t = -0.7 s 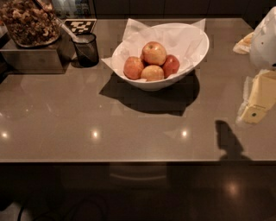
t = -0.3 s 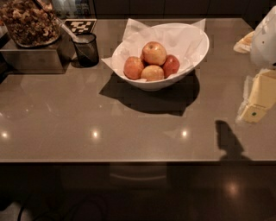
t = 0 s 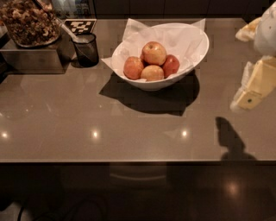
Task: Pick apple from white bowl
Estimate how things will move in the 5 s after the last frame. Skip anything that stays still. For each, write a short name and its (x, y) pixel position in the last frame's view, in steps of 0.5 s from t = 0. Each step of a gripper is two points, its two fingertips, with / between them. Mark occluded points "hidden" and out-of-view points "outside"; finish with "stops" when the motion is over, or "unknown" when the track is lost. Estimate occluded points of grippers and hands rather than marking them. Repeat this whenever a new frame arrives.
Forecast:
robot gripper with yellow fingers: (236, 108)/(237, 36) (224, 69)/(237, 12) (212, 49)/(228, 3) (201, 37)/(217, 1) (189, 26)/(205, 0) (179, 30)/(195, 0) (169, 35)/(185, 0) (166, 48)/(179, 10) (163, 50)/(172, 21) (161, 48)/(168, 25) (158, 53)/(166, 24)

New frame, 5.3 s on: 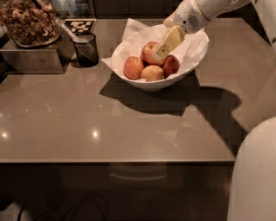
red and yellow apple: (154, 54) (154, 54) (154, 54) (154, 54) (154, 54) (153, 54) (151, 54) (152, 53) (155, 54) (157, 37) (158, 21)
robot gripper with yellow fingers: (156, 57)/(165, 23) (154, 60)/(164, 28) (154, 64)/(164, 33) (152, 66)/(162, 35) (148, 64)/(156, 36) (146, 63)/(153, 39) (144, 63)/(151, 41) (146, 62)/(153, 41) (151, 62)/(158, 41) (152, 46)/(161, 25) (153, 30)/(163, 8)

